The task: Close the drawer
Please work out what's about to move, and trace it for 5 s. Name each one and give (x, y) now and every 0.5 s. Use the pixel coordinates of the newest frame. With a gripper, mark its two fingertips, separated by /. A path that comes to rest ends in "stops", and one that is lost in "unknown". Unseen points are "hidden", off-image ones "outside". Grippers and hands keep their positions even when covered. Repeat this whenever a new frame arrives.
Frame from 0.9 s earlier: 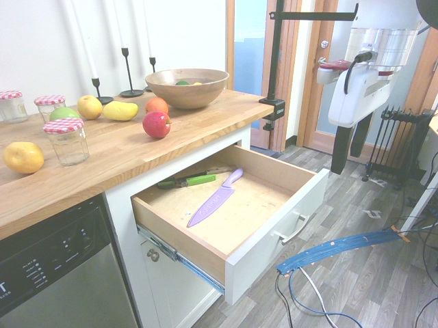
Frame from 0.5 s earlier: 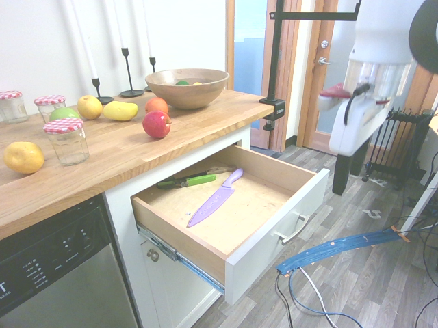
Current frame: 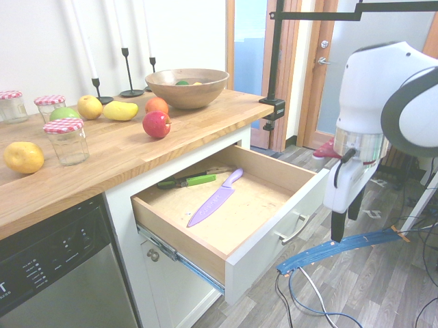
white wooden drawer: (231, 215) (231, 215) (229, 213) (220, 208) (207, 200) (196, 194) (188, 190) (183, 187) stops
purple knife: (215, 199) (215, 199) (213, 198) (205, 194) (192, 187) (177, 182) hidden hidden hidden hidden hidden
robot gripper: (336, 241)/(352, 219) (327, 250)/(342, 231) (309, 250)/(322, 235) (285, 234)/(293, 227) (270, 218)/(274, 216) (251, 207)/(253, 205) (233, 199)/(236, 198) (221, 192)/(224, 191) (220, 184)/(222, 183) (226, 186)/(228, 184) (231, 196)/(234, 194)

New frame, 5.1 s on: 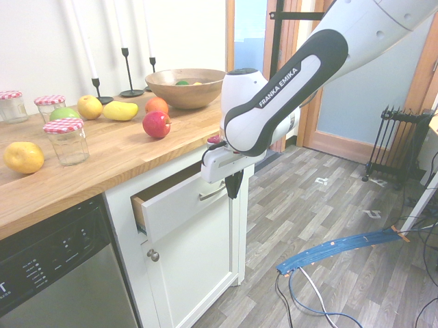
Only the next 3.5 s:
white wooden drawer: (183, 187) (182, 186) (179, 184) (178, 183) (176, 182) stops
robot gripper: (232, 198)/(235, 197) (221, 197)/(224, 195) (210, 184)/(213, 183) (207, 180)/(209, 178) (201, 174)/(203, 172) (227, 177)/(229, 176) (253, 180)/(255, 179) (268, 182)/(271, 181)

